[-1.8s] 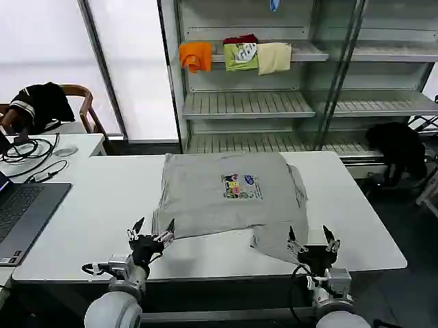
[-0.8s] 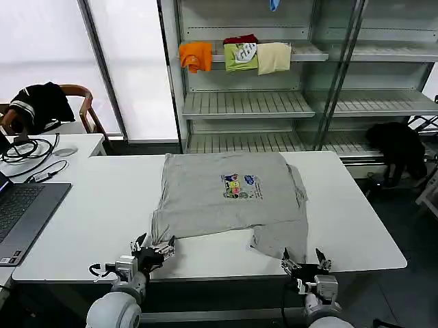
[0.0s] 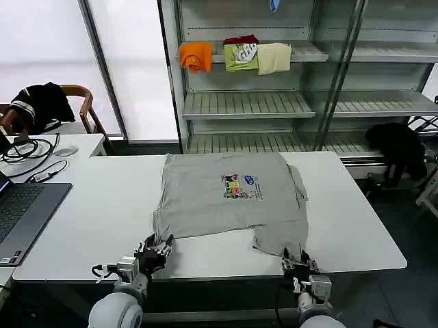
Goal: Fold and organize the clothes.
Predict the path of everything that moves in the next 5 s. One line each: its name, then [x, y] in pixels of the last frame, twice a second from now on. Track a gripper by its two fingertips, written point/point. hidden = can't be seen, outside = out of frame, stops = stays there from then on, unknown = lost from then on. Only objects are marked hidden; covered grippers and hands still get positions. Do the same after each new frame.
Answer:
grey printed polo shirt: [233, 197] [233, 197] [232, 191] [231, 186] [230, 180] stops
robot's left gripper: [162, 235]/[163, 235] [166, 236]/[166, 236] [161, 224]/[161, 223] [157, 202]/[157, 202] [162, 184]/[162, 184] [165, 179]/[165, 179] [156, 180]/[176, 178] [155, 181]/[175, 179] [158, 187]/[179, 186] [148, 193]/[169, 191] [157, 198]/[162, 197]
robot's right gripper: [295, 251]/[295, 251] [295, 249]/[295, 249] [299, 221]/[299, 221] [292, 189]/[292, 189] [283, 161]/[283, 161] [279, 155]/[279, 155] [264, 159]/[284, 160] [262, 158]/[282, 162] [277, 170]/[298, 174] [289, 183]/[310, 185] [293, 188]/[312, 189]

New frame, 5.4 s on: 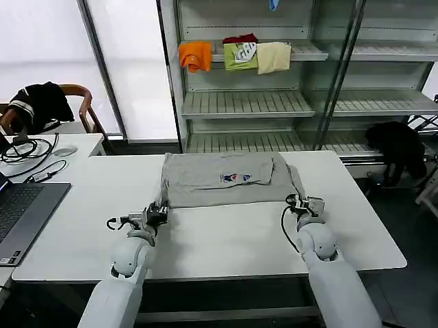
grey printed polo shirt: [231, 179] [231, 184] [232, 188] [233, 195] [232, 208] [233, 220] [233, 229] stops
robot's left gripper: [161, 202]/[162, 202] [163, 205]/[163, 205] [160, 208]/[160, 208] [152, 213]/[153, 213] [145, 232]/[145, 232] [141, 249]/[144, 249] [126, 259]/[153, 259] [117, 246]/[145, 245] [126, 212]/[152, 214] [141, 187]/[164, 190] [153, 177]/[173, 180]
robot's right gripper: [297, 195]/[303, 195] [299, 202]/[299, 202] [304, 205]/[304, 205] [305, 210]/[305, 210] [312, 231]/[312, 231] [315, 250]/[315, 250] [304, 256]/[332, 259] [317, 232]/[345, 236] [307, 186]/[333, 187] [290, 157]/[313, 156] [278, 149]/[299, 148]

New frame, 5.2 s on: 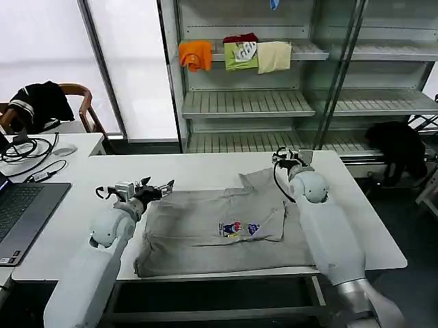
grey printed polo shirt: [233, 229] [233, 229] [233, 229] [233, 229] [231, 228] [230, 227] [229, 225] [228, 228] [227, 236] [227, 241] [227, 243]
robot's left gripper: [152, 176]/[173, 179] [150, 183]/[170, 185] [149, 186]/[169, 188] [160, 191]/[161, 191] [164, 193]/[164, 193] [163, 191]/[164, 191] [159, 184]/[159, 184] [152, 192]/[152, 192] [158, 207]/[158, 207] [161, 219]/[161, 219] [152, 220]/[174, 225]
robot's right gripper: [276, 153]/[295, 152] [267, 161]/[286, 159] [262, 167]/[280, 165] [270, 173]/[273, 172] [271, 176]/[271, 176] [273, 170]/[273, 170] [276, 162]/[276, 162] [280, 170]/[280, 170] [288, 191]/[288, 191] [298, 211]/[298, 211] [286, 223]/[310, 222]

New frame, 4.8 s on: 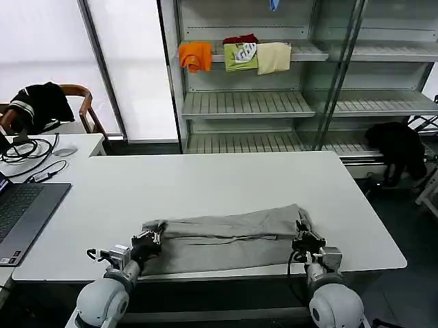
grey printed polo shirt: [227, 243] [227, 243] [227, 243] [227, 243] [227, 243] [225, 242] [214, 242] [161, 241] [108, 236] [130, 235] [148, 233]
robot's left gripper: [162, 222]/[163, 222] [151, 217]/[173, 223] [139, 217]/[163, 221] [136, 226]/[159, 226] [143, 233]/[161, 233] [152, 234]/[152, 234] [141, 227]/[141, 227] [86, 223]/[86, 223] [25, 207]/[25, 207] [86, 198]/[86, 198] [146, 203]/[146, 203]
robot's right gripper: [299, 219]/[299, 219] [286, 226]/[310, 225] [297, 213]/[323, 213] [300, 204]/[326, 203] [299, 200]/[325, 200] [300, 200]/[326, 199] [299, 199]/[325, 199] [297, 199]/[323, 198] [292, 196]/[317, 196] [293, 199]/[319, 198] [292, 204]/[317, 204]

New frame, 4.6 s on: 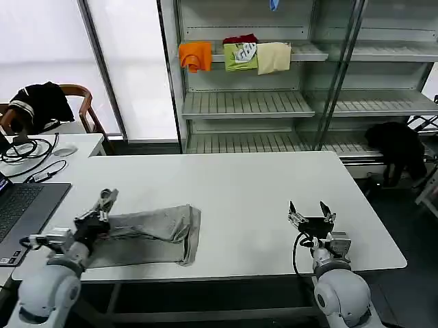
grey printed polo shirt: [136, 235] [151, 232] [152, 234] [153, 235] [153, 236] [153, 236] [153, 236] [153, 236] [153, 236] [152, 236] [131, 232]
robot's left gripper: [102, 200]/[102, 200] [154, 203]/[154, 203] [178, 209]/[178, 209] [182, 210]/[205, 214] [170, 204]/[193, 202] [116, 208]/[140, 203] [102, 215]/[126, 209] [110, 225]/[132, 219] [119, 228]/[130, 225] [127, 229]/[127, 229] [114, 226]/[115, 226]
robot's right gripper: [294, 199]/[319, 199] [292, 205]/[318, 205] [292, 207]/[316, 207] [285, 205]/[310, 204] [259, 197]/[283, 195] [227, 196]/[250, 190] [227, 195]/[251, 189] [234, 198]/[257, 193] [237, 201]/[260, 196] [239, 199]/[262, 194] [238, 194]/[262, 189]

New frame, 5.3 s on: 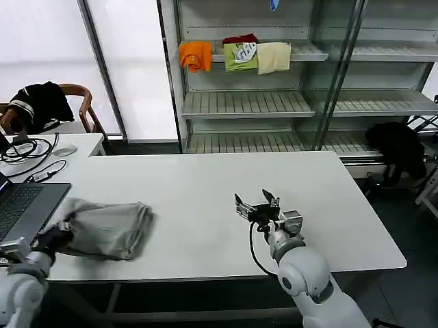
grey printed polo shirt: [103, 230] [110, 223] [116, 217] [171, 221] [189, 225] [190, 226] [189, 226] [191, 226] [201, 226] [224, 222] [229, 221]
robot's left gripper: [79, 216]/[79, 216] [35, 188]/[35, 188] [122, 195]/[123, 195] [185, 205]/[208, 208] [206, 196]/[229, 197] [165, 186]/[189, 185] [137, 185]/[162, 183] [131, 187]/[156, 185] [130, 189]/[155, 186] [134, 191]/[159, 188] [131, 195]/[156, 191]
robot's right gripper: [238, 192]/[261, 187] [243, 194]/[266, 191] [252, 202]/[276, 200] [258, 204]/[281, 203] [248, 205]/[272, 204] [230, 205]/[252, 207] [228, 209]/[236, 210] [230, 217]/[230, 217] [239, 213]/[239, 213] [253, 205]/[274, 207] [260, 201]/[282, 200]

